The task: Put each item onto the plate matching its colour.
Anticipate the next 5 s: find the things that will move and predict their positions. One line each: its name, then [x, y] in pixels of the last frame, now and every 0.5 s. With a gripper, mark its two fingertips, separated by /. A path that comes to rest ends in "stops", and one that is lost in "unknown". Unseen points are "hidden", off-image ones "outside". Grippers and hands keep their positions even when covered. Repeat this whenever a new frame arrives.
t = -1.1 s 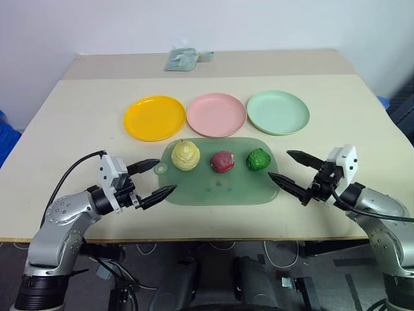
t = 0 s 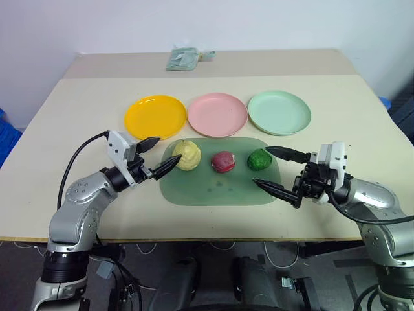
yellow pear: [186, 155] [186, 154] [185, 149] [172, 128] [160, 110] [158, 110] stops
left gripper: [160, 137]/[182, 154] [169, 137]/[188, 150] [179, 136]/[191, 143] [165, 113]/[182, 115] [153, 91]/[176, 91] [159, 130]/[175, 146] [158, 172]/[166, 201] [158, 170]/[169, 199] [159, 168]/[171, 196] [159, 167]/[172, 195] [161, 166]/[174, 194]
right gripper: [265, 148]/[252, 179] [261, 146]/[249, 177] [263, 141]/[248, 171] [258, 130]/[241, 158] [252, 117]/[233, 144] [229, 133]/[216, 161] [214, 145]/[206, 174] [214, 145]/[208, 170] [213, 146]/[210, 165] [216, 148]/[212, 163] [213, 140]/[206, 159]

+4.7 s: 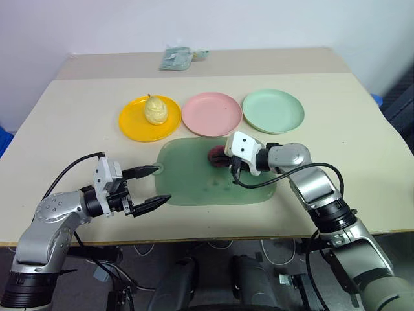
dark red round fruit: [219, 156] [220, 156] [221, 155] [214, 130] [207, 105] [203, 107] [207, 123] [206, 125] stops
green round vegetable: hidden [254, 158] [254, 158] [253, 158] [253, 158] [250, 158] [250, 158] [249, 157] [255, 135] [263, 108] [268, 106]
left gripper: [160, 167]/[172, 196] [161, 165]/[174, 193] [162, 163]/[176, 191] [164, 164]/[178, 191] [166, 165]/[180, 192] [166, 165]/[182, 191] [170, 162]/[185, 189] [173, 164]/[186, 192] [172, 163]/[185, 190] [169, 161]/[184, 187] [165, 157]/[184, 181]
right gripper: [217, 148]/[211, 157] [210, 135]/[203, 159] [215, 134]/[211, 163] [210, 113]/[205, 137] [205, 92]/[198, 111] [204, 95]/[195, 108] [244, 97]/[229, 117] [253, 135]/[238, 153] [257, 124]/[244, 138] [263, 98]/[252, 109] [267, 97]/[257, 106]

